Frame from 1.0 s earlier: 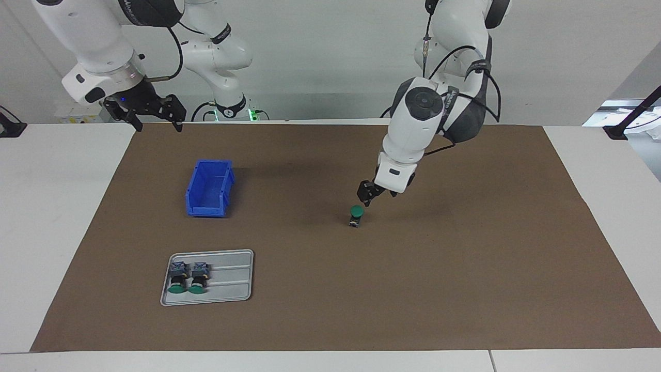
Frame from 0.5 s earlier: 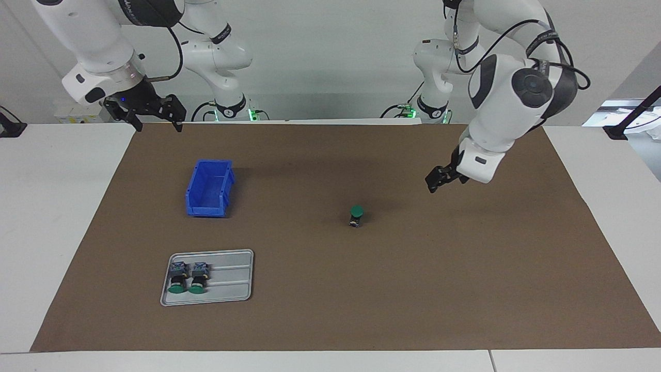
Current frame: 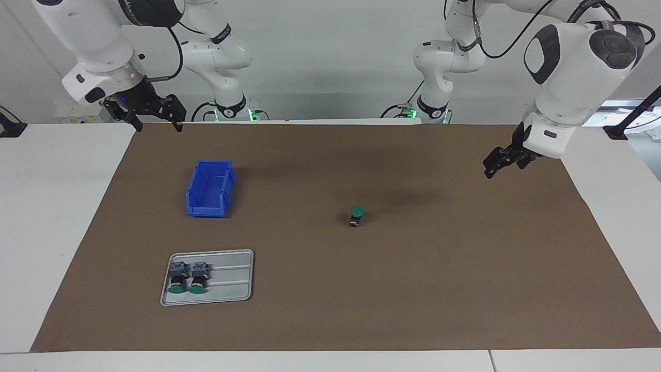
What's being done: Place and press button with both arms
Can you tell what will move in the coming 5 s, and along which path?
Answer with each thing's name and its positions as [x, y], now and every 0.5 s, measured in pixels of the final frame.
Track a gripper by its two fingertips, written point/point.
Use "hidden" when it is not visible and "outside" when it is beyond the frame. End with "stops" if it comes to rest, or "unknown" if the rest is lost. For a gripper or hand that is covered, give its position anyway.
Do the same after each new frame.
green push button: [355, 216] [355, 216] [355, 216] [355, 216] [355, 216] [354, 216] [325, 213] [248, 202] [211, 191] [200, 187] [203, 189]
robot's left gripper: [491, 174]/[520, 166] [522, 151]/[553, 145] [521, 140]/[553, 135] [520, 140]/[553, 135] [520, 140]/[553, 135] [522, 138]/[555, 133] [523, 137]/[556, 132] [523, 137]/[556, 132] [520, 135]/[554, 133] stops
robot's right gripper: [142, 128]/[179, 129] [154, 135]/[192, 132] [254, 164]/[290, 166] [338, 197]/[368, 205] [345, 212]/[372, 219] [344, 216]/[367, 222] [334, 217]/[344, 220] [222, 197]/[235, 196] [191, 192]/[202, 190] [197, 190]/[208, 189] [199, 191]/[211, 190]

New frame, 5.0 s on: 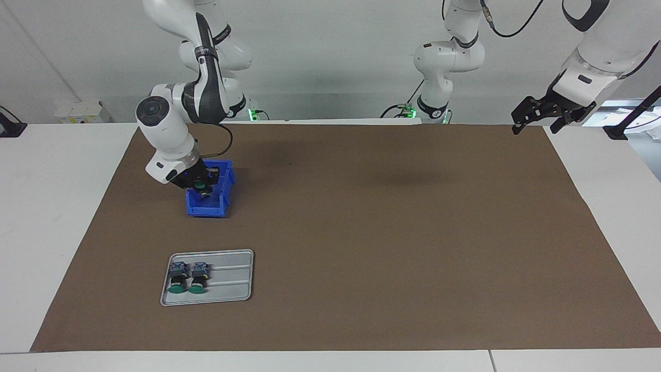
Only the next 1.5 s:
robot's left gripper: [518, 131]/[553, 130] [513, 125]/[549, 124] [512, 122]/[548, 123] [514, 118]/[551, 119]
robot's right gripper: [200, 191]/[210, 190] [179, 189]/[209, 185] [136, 144]/[174, 141] [136, 146]/[175, 144]

